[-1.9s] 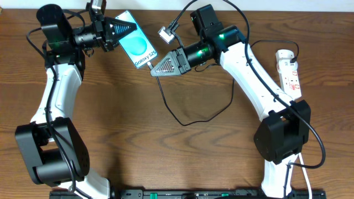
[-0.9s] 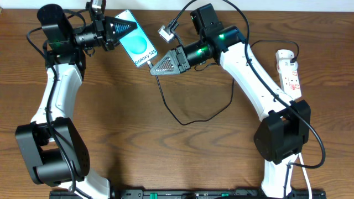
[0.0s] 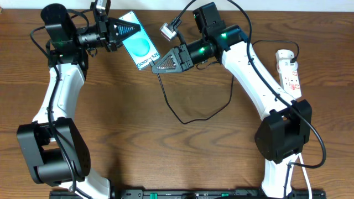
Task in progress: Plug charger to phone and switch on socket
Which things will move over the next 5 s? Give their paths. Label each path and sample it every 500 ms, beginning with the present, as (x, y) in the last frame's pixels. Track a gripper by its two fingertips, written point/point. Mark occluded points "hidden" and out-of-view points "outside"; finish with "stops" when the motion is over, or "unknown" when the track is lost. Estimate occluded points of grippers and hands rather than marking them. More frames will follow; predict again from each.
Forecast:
blue-screen Galaxy smartphone: (138, 40) (136, 39) (133, 37) (132, 36) (136, 37) stops
robot's left gripper: (140, 29)/(140, 29) (134, 27)/(134, 26) (133, 25)/(133, 25) (133, 25)/(133, 24) (137, 25)/(137, 25) stops

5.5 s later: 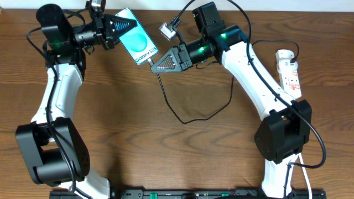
blue-screen Galaxy smartphone: (136, 36) (136, 36) (137, 36) (137, 35) (141, 39) (141, 38) (142, 42) (145, 65) (146, 86) (140, 102) (136, 112)
black charger cable plug: (152, 64) (152, 64) (152, 64) (152, 63) (155, 69) (156, 67) (155, 71) (159, 89) (161, 105) (155, 119) (150, 128)
robot's left gripper: (137, 25)/(137, 25) (137, 24)/(137, 24) (139, 24)/(139, 24) (139, 23)/(139, 22) (145, 27)/(144, 27) (144, 26)/(144, 26) (145, 30)/(145, 29) (148, 49)/(148, 49) (145, 81)/(146, 80) (136, 98)/(136, 98) (132, 105)/(133, 105)
robot's right gripper: (153, 69)/(153, 69) (153, 69)/(153, 69) (153, 68)/(153, 68) (152, 66)/(152, 66) (154, 62)/(156, 64) (160, 59)/(170, 63) (182, 58)/(198, 64) (206, 71)/(231, 76) (212, 65)/(238, 70) (209, 66)/(235, 70) (204, 68)/(231, 72)

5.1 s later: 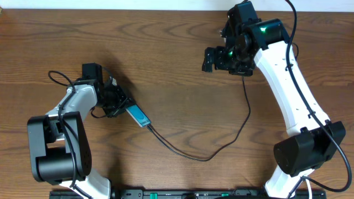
blue-screen Galaxy smartphone: (136, 113) (137, 114) (138, 116) (140, 116) (141, 116) (141, 117) (141, 116) (143, 113) (142, 112) stops
black charger cable plug: (150, 128) (150, 130) (152, 132) (155, 131) (156, 132) (157, 132) (157, 131) (158, 129) (158, 128) stops
robot's left gripper: (132, 106)/(133, 105) (132, 107)/(133, 106) (135, 110)/(136, 110) (135, 113)/(139, 109) (135, 117)/(139, 113) (134, 119)/(142, 111) (134, 118)/(141, 110) (134, 116)/(141, 108) (132, 115)/(139, 107) (130, 114)/(137, 105) (128, 113)/(136, 105)

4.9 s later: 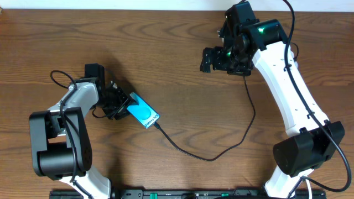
robot's left gripper: (128, 113)/(136, 105) (124, 113)/(132, 105) (126, 109)/(139, 95) (107, 81)/(127, 72) (101, 84)/(121, 75) (103, 85)/(122, 74) stops
robot's right gripper: (202, 68)/(229, 72) (202, 68)/(229, 72) (202, 68)/(229, 72) (222, 57)/(247, 65) (293, 45)/(307, 63) (305, 51)/(320, 67) (297, 56)/(311, 68) (285, 59)/(299, 68) (283, 60)/(297, 69) (282, 62)/(295, 72) (279, 61)/(294, 71)

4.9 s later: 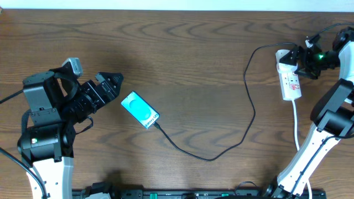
robot's left gripper: (102, 87)/(122, 75) (103, 89)/(122, 77) (103, 89)/(122, 77) (102, 88)/(122, 77) (102, 88)/(122, 76) (102, 88)/(122, 76) (102, 88)/(122, 76) (103, 98)/(125, 88) (112, 96)/(140, 114) (118, 111)/(143, 127) (95, 113)/(125, 115)
robot's right gripper: (280, 61)/(294, 71) (278, 62)/(293, 72) (279, 62)/(293, 74) (303, 52)/(321, 65) (291, 32)/(325, 37) (261, 37)/(300, 37) stops

